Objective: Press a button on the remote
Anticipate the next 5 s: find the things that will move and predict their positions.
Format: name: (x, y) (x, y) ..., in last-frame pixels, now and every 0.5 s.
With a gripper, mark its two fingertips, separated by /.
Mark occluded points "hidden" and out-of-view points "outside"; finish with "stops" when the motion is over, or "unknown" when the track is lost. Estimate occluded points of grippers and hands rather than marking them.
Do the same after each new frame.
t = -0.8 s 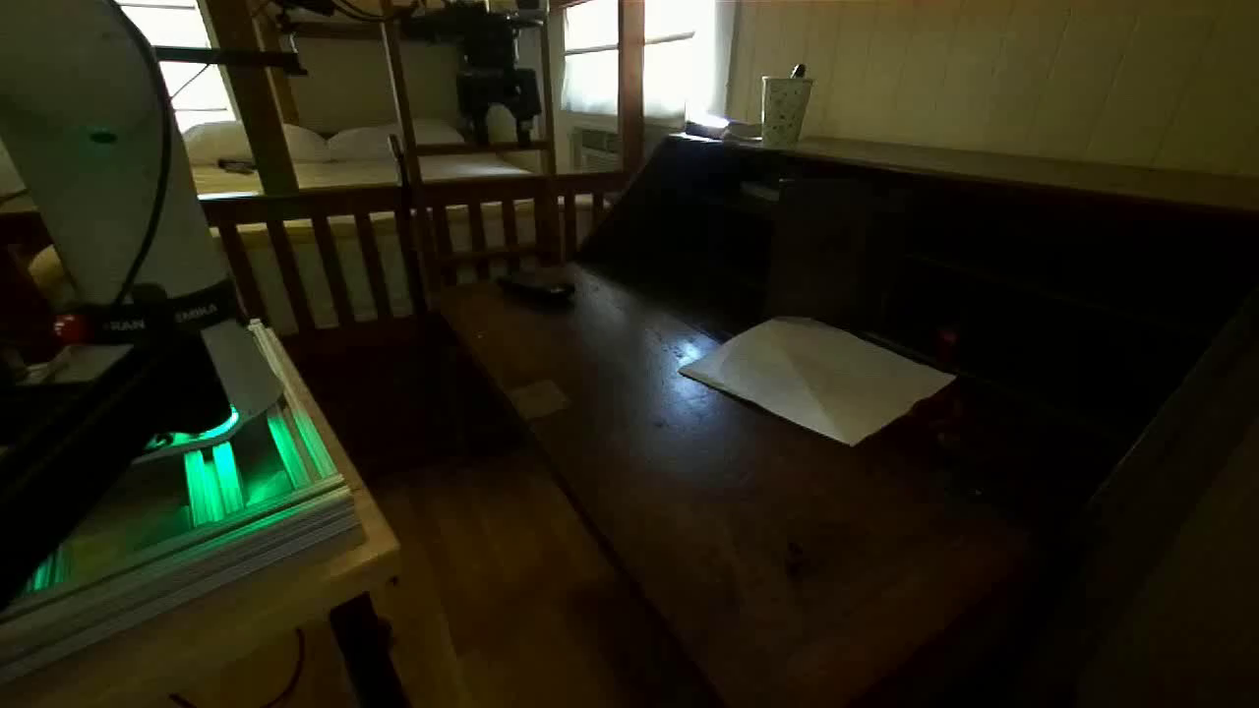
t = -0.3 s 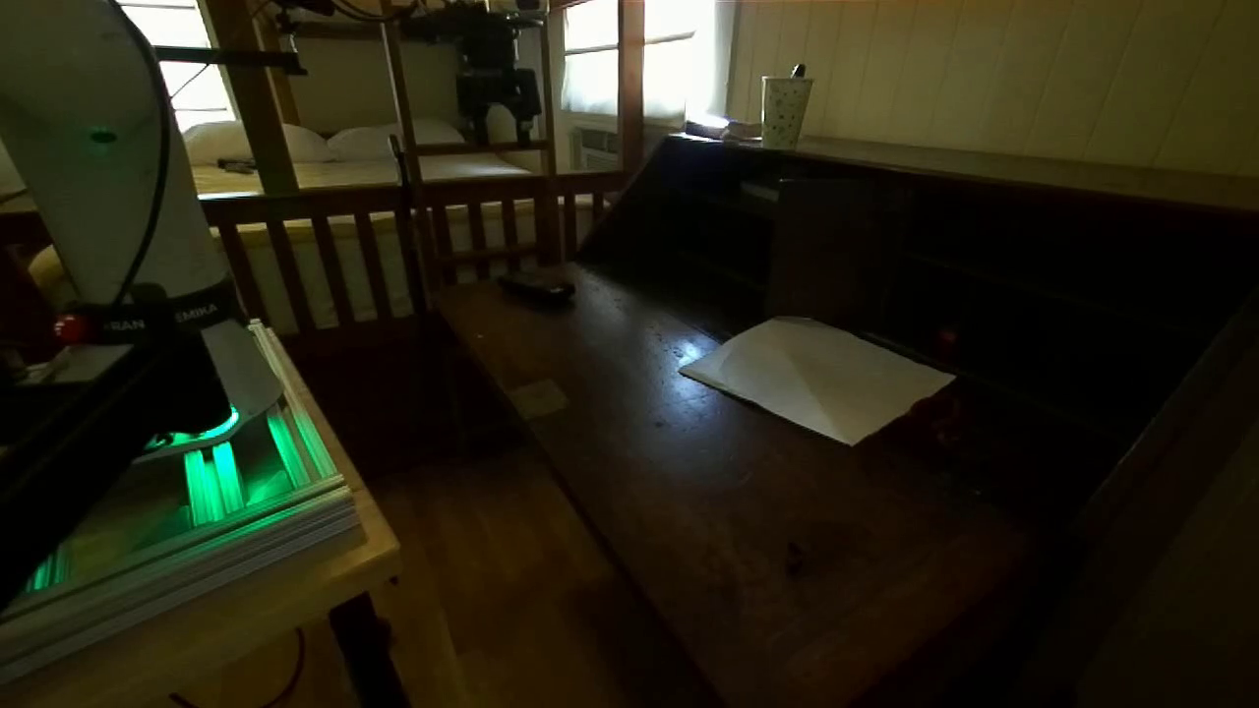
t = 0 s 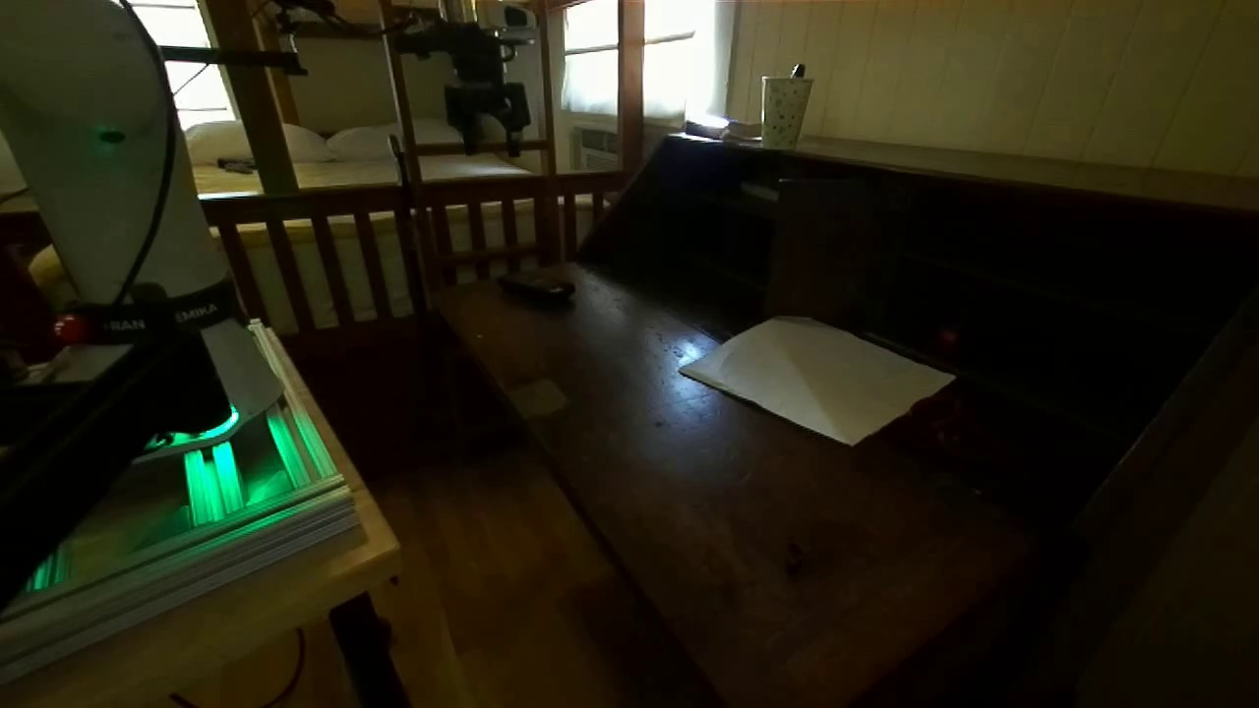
gripper: (515, 157)/(476, 156) (487, 197)/(447, 193) (494, 201)/(457, 199) (497, 219)/(482, 219) (494, 240)/(494, 240) (500, 249)/(500, 249) (514, 260)/(513, 260) stops

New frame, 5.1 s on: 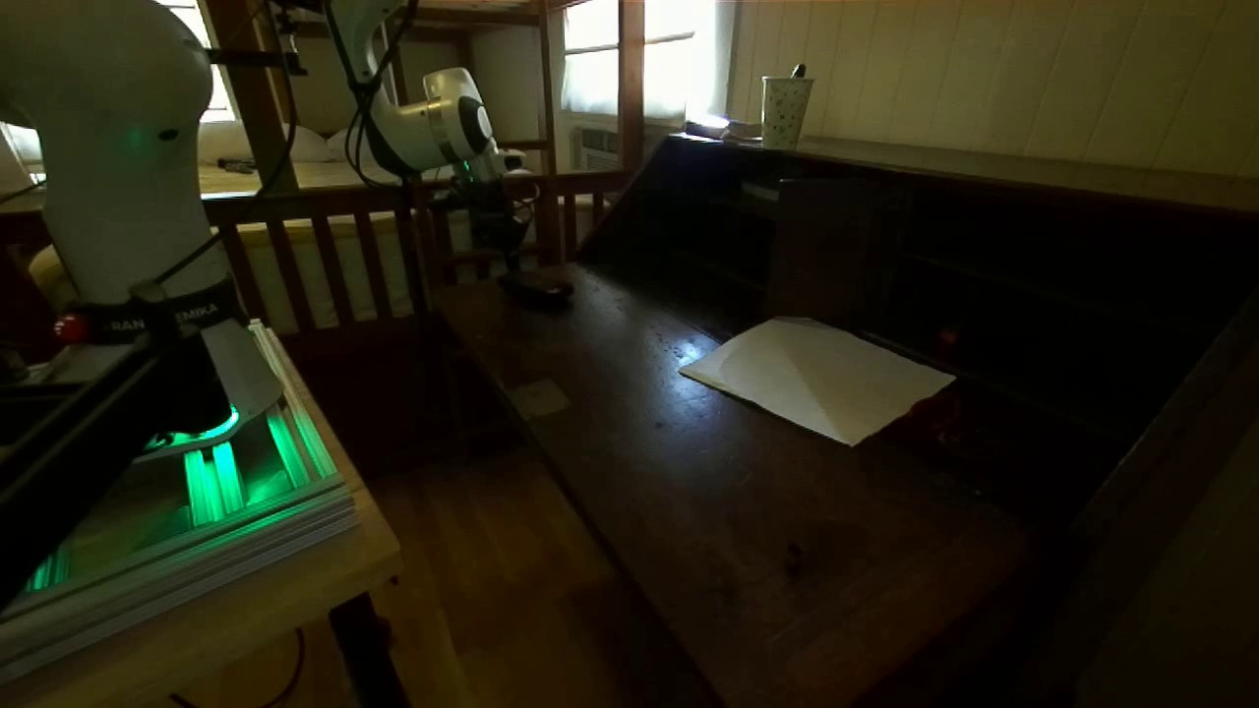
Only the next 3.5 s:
gripper: (513, 265)/(513, 265) (514, 265)/(514, 265) (512, 269)/(512, 269) (511, 271)/(511, 271) (503, 274)/(503, 274) (506, 274)/(506, 274) (504, 262)/(504, 262) (496, 207)/(481, 206)

